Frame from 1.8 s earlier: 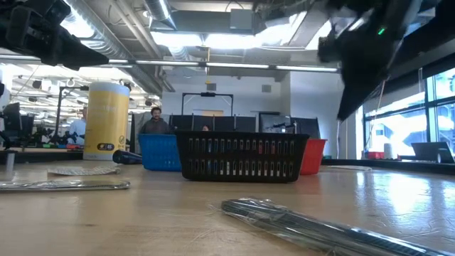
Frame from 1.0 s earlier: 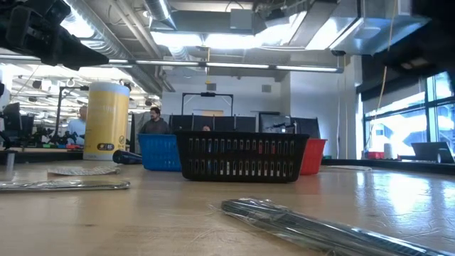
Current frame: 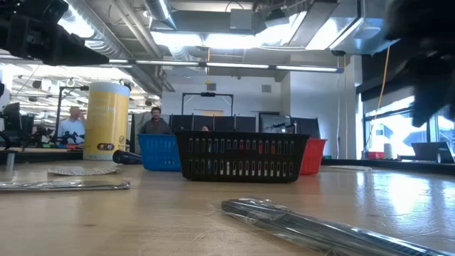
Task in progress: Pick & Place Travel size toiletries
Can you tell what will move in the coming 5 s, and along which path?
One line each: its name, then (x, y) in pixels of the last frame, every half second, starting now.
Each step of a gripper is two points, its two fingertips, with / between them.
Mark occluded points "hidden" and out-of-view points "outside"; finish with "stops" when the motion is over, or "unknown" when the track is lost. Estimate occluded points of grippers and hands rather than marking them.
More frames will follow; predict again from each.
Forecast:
robot's left gripper: (107, 62)/(106, 62) (109, 57)/(107, 57) (112, 17)/(111, 14) outside (121, 6)/outside (97, 14)/(87, 6) (87, 39)/(66, 24) (76, 86)/(43, 65) (79, 139)/(50, 128) (45, 162)/outside outside
robot's right gripper: (441, 123)/(411, 128) (395, 106)/(380, 113) outside/(440, 101) (390, 95)/(390, 95) (361, 23)/(361, 23) (377, 10)/(377, 10) (392, 29)/(392, 30) (393, 28)/(391, 31) stops

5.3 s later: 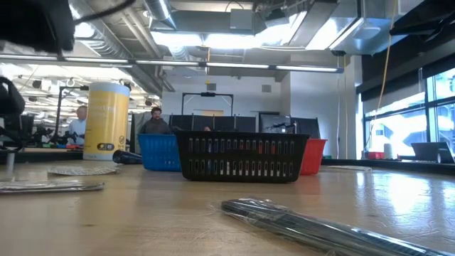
plastic-wrapped comb: (34, 187) (34, 187) (34, 187) (34, 187) (34, 187) (32, 188) (22, 189) (21, 175) (34, 167) (38, 172) (31, 178)
robot's left gripper: outside (40, 143)/outside (90, 182)/(57, 183) (91, 194)/(52, 202) (86, 200)/(50, 215) (81, 202)/(54, 213) (78, 201)/(55, 209) (74, 163)/(48, 162) (113, 157)/(97, 159) (105, 161)/(96, 161) (92, 163)/(92, 163)

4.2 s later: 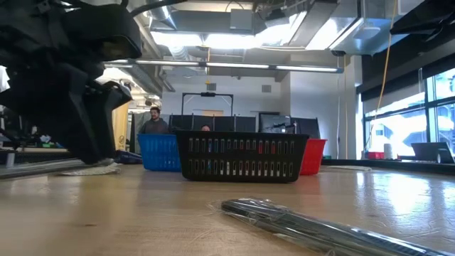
plastic-wrapped comb: (41, 169) (35, 175) (29, 181) (23, 187) (23, 187) (24, 187) (24, 186) (22, 181) (20, 176) (33, 176) (43, 177)
robot's left gripper: (109, 161)/(93, 161) (103, 161)/(98, 161) (71, 162)/(67, 161) (96, 147)/(60, 142) (92, 185)/(38, 195) (84, 198)/(43, 211) (77, 200)/(57, 207) (77, 197)/(59, 203) (86, 166)/(67, 170) (125, 155)/(117, 160) (127, 158)/(127, 158)

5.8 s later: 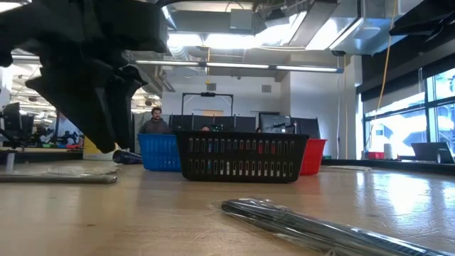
plastic-wrapped comb: (43, 178) (43, 178) (43, 178) (46, 177) (51, 176) (50, 172) (70, 158) (100, 148) (134, 137) (173, 121) hidden
robot's left gripper: (126, 146)/(110, 150) (120, 151)/(100, 156) (111, 177)/(93, 185) (119, 174)/(107, 182) (116, 189)/(116, 189) (116, 172)/(116, 172) (130, 140)/(130, 140) (157, 120)/(157, 120) (170, 99)/(170, 99) (189, 85)/(189, 85) (192, 61)/(192, 61)

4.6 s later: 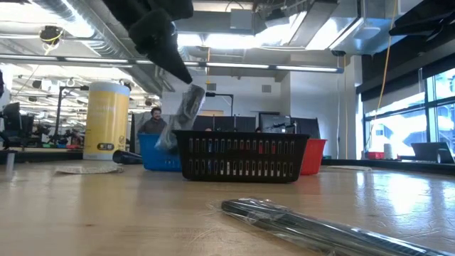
robot's left gripper: (190, 81)/(190, 81) (188, 70)/(188, 70) (186, 83)/(186, 83) (191, 79)/(192, 79) (194, 77)/(194, 77) (207, 69)/(207, 65) (204, 67)/(203, 64) (203, 37)/(201, 33) (207, 35)/(206, 30) (196, 39)/(194, 33) (160, 41)/(160, 36)

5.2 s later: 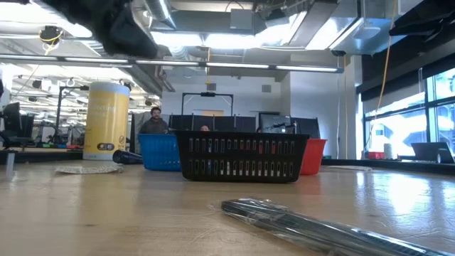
robot's left gripper: (155, 58)/(157, 52) (158, 76)/(166, 72) (176, 89)/(185, 86) (192, 94)/(202, 92) (197, 97)/(205, 95) (205, 96)/(210, 93) (204, 93)/(207, 89) (180, 75)/(181, 67) (156, 40)/(149, 27) (153, 29)/(145, 15) (153, 29)/(146, 16)
robot's right gripper: (395, 24)/(389, 33) (395, 24)/(389, 33) (394, 24)/(389, 33) (394, 25)/(389, 32) (394, 25)/(389, 32) (395, 24)/(389, 33) (395, 24)/(389, 33) (388, 25)/(385, 32) (368, 4)/(369, 14) (338, 26)/(346, 29) (314, 49)/(319, 52)

